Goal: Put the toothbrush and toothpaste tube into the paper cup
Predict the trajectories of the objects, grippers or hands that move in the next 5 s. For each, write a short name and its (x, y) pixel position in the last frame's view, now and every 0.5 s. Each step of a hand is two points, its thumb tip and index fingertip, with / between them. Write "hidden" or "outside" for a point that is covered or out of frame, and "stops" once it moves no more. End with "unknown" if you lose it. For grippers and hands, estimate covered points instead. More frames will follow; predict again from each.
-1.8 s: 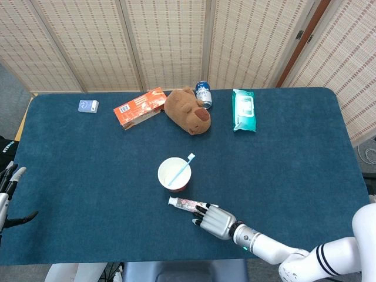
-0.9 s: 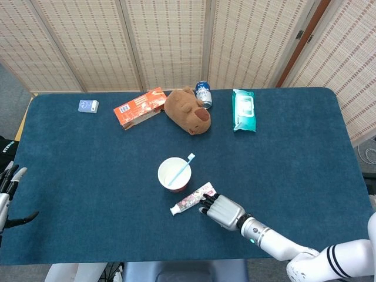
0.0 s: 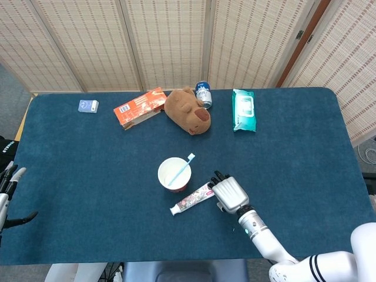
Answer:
floral toothpaste tube: (194, 199) (194, 199) (194, 199) (194, 199) (194, 199) (194, 199) (201, 194) (222, 186) (234, 185) stops
right robot hand: (218, 204)/(209, 185) (215, 200)/(205, 180) (210, 201)/(200, 182) (205, 204)/(195, 185) (202, 204)/(192, 188) (201, 203)/(193, 189) (208, 198)/(201, 184) (230, 191)/(223, 175) (241, 192)/(233, 173) (238, 197)/(227, 175) (229, 200)/(219, 180)

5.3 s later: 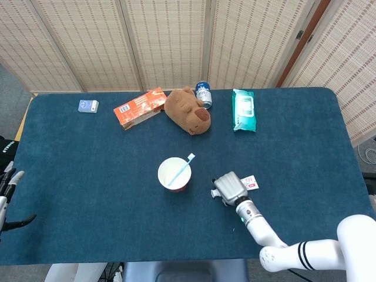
floral toothpaste tube: (235, 187) (236, 187) (234, 189) (229, 193) (223, 193) (217, 194) (208, 199) (188, 204) (170, 201) (163, 185) (164, 174)
right robot hand: (224, 200)/(214, 183) (223, 198)/(215, 184) (222, 199)/(216, 186) (220, 200)/(215, 187) (220, 200)/(216, 186) (217, 201)/(214, 187) (208, 205)/(204, 191) (190, 211)/(184, 196) (171, 208)/(164, 193) (163, 192)/(157, 176) (163, 179)/(158, 162)

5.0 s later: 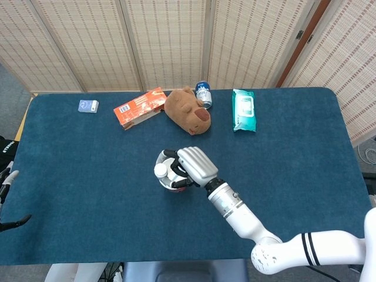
floral toothpaste tube: (164, 174) (167, 170) (171, 170) (174, 170) (175, 172) (173, 175) (172, 175) (170, 175) (168, 176) stops
right robot hand: (163, 179)/(158, 162) (168, 174)/(163, 157) (171, 173)/(166, 157) (175, 172)/(171, 156) (176, 175)/(172, 158) (174, 178)/(171, 162) (173, 179)/(170, 163) (172, 181)/(168, 165) (169, 184)/(165, 168) stops

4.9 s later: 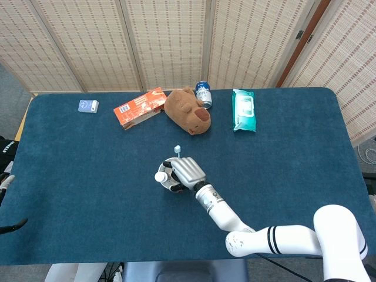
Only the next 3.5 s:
left robot hand: (28, 219)/(14, 176) (27, 219)/(14, 176) (28, 220)/(14, 176) (29, 219)/(17, 176) (33, 218)/(21, 175) (37, 216)/(26, 172) (44, 213)/(35, 168) (50, 210)/(42, 166)
right robot hand: (167, 185)/(164, 169) (168, 185)/(164, 169) (169, 186)/(165, 168) (171, 185)/(167, 166) (177, 184)/(171, 165) (189, 183)/(183, 165) (233, 183)/(226, 163) (281, 193)/(276, 171)

